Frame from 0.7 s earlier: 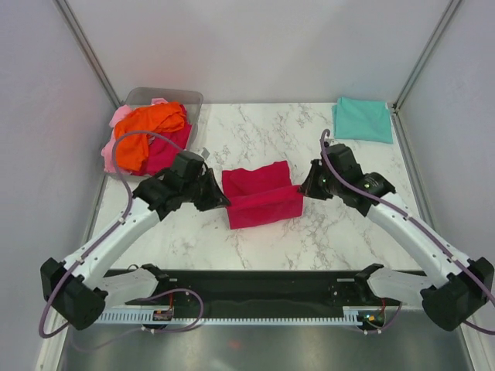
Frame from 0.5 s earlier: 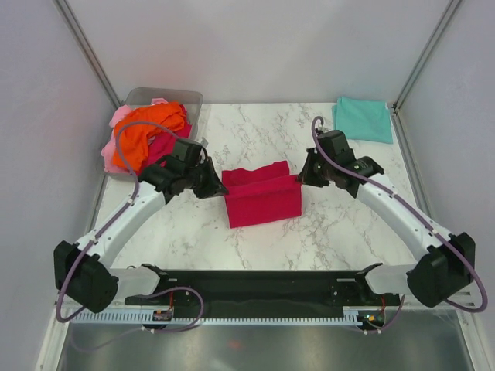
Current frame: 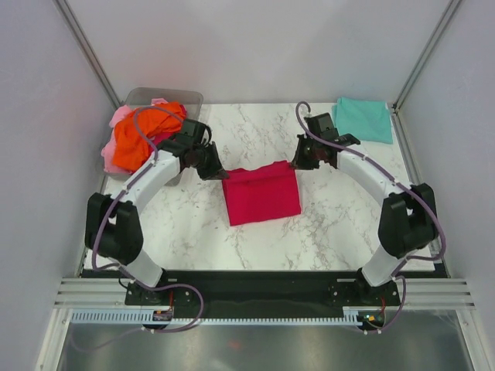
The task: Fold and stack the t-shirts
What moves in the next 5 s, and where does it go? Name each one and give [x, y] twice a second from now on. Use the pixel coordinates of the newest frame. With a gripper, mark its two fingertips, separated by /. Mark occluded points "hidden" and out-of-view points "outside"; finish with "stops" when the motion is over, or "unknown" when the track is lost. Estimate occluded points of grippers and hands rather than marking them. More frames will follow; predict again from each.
red t-shirt: [261, 194] [258, 187] [255, 186] [250, 192] [250, 192] [250, 192] [254, 189] [286, 169] [334, 132] [351, 117] [358, 106]
robot's left gripper: [227, 177]/[227, 177] [209, 166]/[225, 157] [201, 173]/[219, 165] [190, 211]/[209, 206] [189, 206]/[208, 202] stops
robot's right gripper: [292, 166]/[292, 166] [285, 153]/[302, 158] [282, 200]/[296, 203] [266, 219]/[282, 218] [285, 185]/[306, 189] [274, 176]/[291, 180] [281, 181]/[281, 181] [310, 144]/[310, 144] [346, 105]/[346, 105] [369, 91]/[369, 91] [373, 79]/[373, 79]

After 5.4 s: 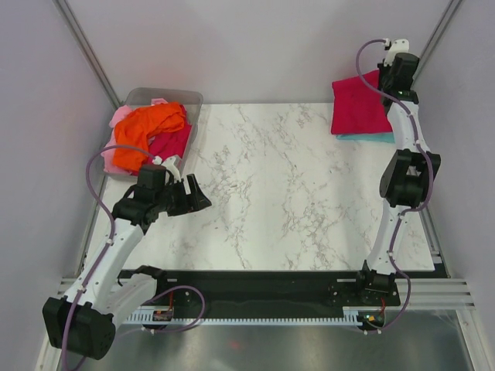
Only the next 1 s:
red t-shirt: [361, 105] [364, 115] [364, 115]
robot's right gripper: [388, 78]/[389, 78] [386, 94]/[409, 98] [370, 81]/[395, 91]

